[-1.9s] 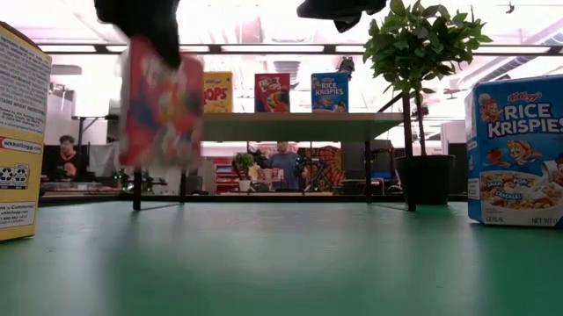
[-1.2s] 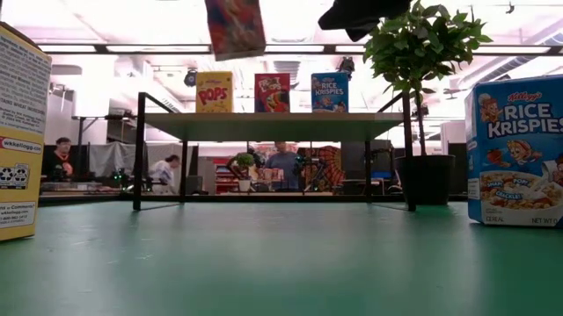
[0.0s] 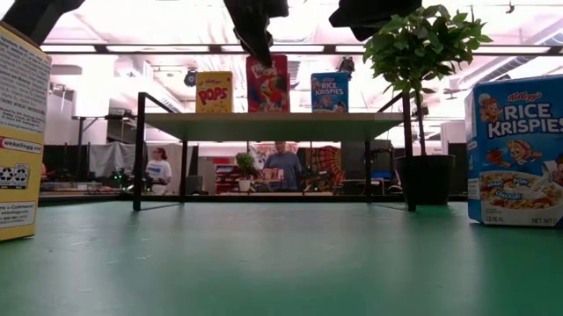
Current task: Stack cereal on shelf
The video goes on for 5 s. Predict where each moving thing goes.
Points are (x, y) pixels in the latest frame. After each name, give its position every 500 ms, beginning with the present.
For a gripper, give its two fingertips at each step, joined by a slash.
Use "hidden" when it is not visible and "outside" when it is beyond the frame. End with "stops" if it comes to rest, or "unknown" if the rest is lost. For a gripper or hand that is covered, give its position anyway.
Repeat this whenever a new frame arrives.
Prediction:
robot's left gripper: (268, 69)/(266, 63) (270, 64)/(267, 56) outside outside outside (207, 22)/outside (186, 25)/(157, 1) (162, 30)/(144, 13) (159, 42)/(143, 23) (162, 24)/(145, 7) (163, 20)/(147, 6)
robot's right gripper: (332, 18)/(332, 18) (331, 18)/(331, 18) (327, 12)/(327, 12) outside outside outside outside (311, 4)/(311, 4) (304, 11)/(304, 11) outside (362, 35)/(362, 35)

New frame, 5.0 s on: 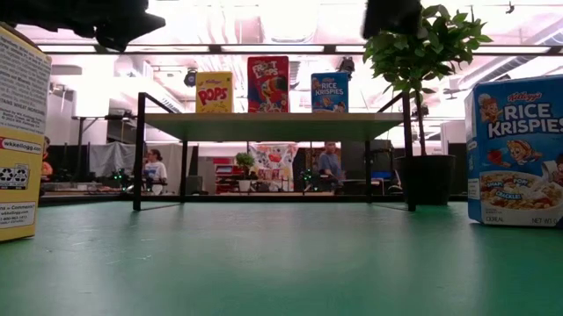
blue Rice Krispies box: (523, 151) (523, 151) (523, 151) (523, 151) (523, 151) (522, 153) (503, 117) (426, 37) (352, 2) (324, 5) (344, 62)
robot's left gripper: (163, 20)/(147, 6) (164, 8)/outside (163, 1)/outside stops
robot's right gripper: (362, 35)/(362, 35) (403, 76)/(403, 76) (421, 60)/(420, 72) (500, 25)/(459, 55) (524, 56)/(484, 75) (527, 114)/(497, 122) (497, 66)/(479, 80) outside outside outside (338, 35)/(333, 40)

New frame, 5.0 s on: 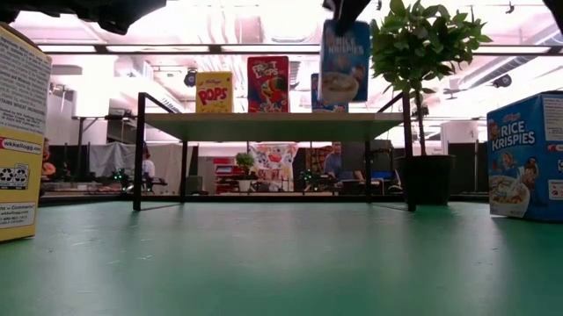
blue Rice Krispies box: (344, 62) (335, 83) (331, 85) (331, 86) (331, 86) (331, 86) (331, 86) (334, 86) (340, 87) stops
robot's left gripper: (164, 1)/outside outside outside outside outside outside outside stops
robot's right gripper: (338, 35)/(333, 40) (326, 63)/(324, 67) (327, 61)/(323, 68) (315, 42)/(314, 49) (299, 28)/(300, 30) (310, 40)/(310, 40) (300, 58)/(300, 58) (306, 64)/(306, 64) (313, 67)/(313, 67) (324, 44)/(324, 44) (312, 49)/(313, 49)

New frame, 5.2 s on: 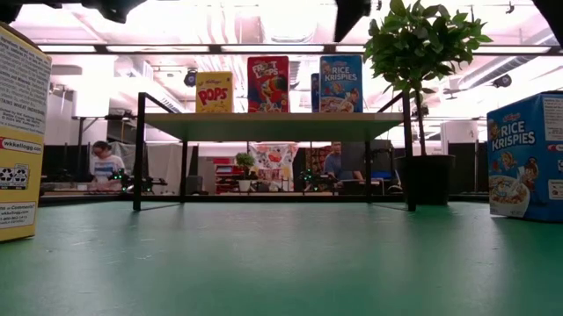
yellow Corn Pops box: (9, 131) (9, 131) (9, 131) (9, 131) (9, 131) (9, 131) (9, 131) (9, 131) (8, 131) (6, 128) (23, 105)
robot's left gripper: outside outside outside outside outside outside outside (6, 48)/outside outside outside outside
robot's right gripper: (332, 44)/(332, 44) (358, 45)/(358, 45) (357, 67)/(357, 67) (349, 53)/(349, 53) outside (317, 6)/(317, 6) (320, 22)/(320, 23) (326, 22)/(326, 22) stops

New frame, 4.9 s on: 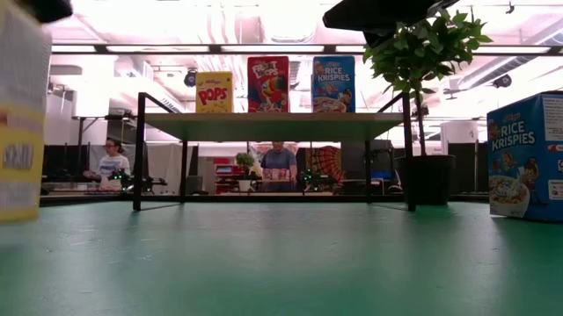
yellow Corn Pops box: (8, 108) (82, 92) (157, 76) (201, 71) (201, 82) (204, 82) (206, 85) stops
robot's left gripper: outside outside (199, 10)/(187, 4) (206, 49)/(200, 41) (201, 66)/(196, 59) (204, 67)/(199, 60) (207, 70)/(201, 64) (206, 67)/(200, 59) (197, 29)/(192, 18) outside outside
robot's right gripper: (326, 17)/(325, 18) (324, 22)/(324, 22) (324, 22)/(324, 22) (324, 22)/(324, 22) (324, 22)/(324, 22) (324, 22)/(324, 22) (324, 22)/(324, 22) (324, 22)/(324, 22) (322, 16)/(322, 17) outside outside

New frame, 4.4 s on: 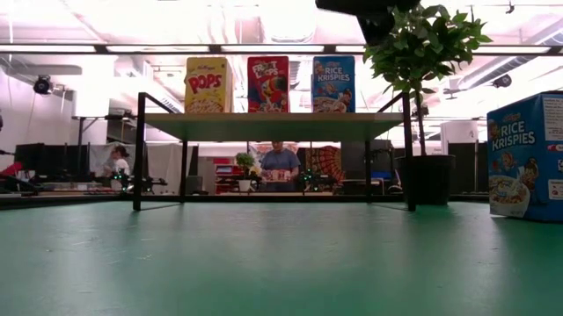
blue Rice Krispies box: (533, 156) (533, 156) (533, 156) (533, 156) (533, 156) (528, 153) (468, 102) (358, 26) (327, 33) (328, 58) (335, 68)
robot's right gripper: (319, 1)/(319, 1) outside (495, 64)/(495, 64) (514, 77)/(526, 80) (519, 110)/(550, 113) (530, 120)/(551, 122) (489, 78)/(501, 85) outside (347, 1)/(345, 7) (338, 36)/(334, 40) (337, 37)/(334, 43)

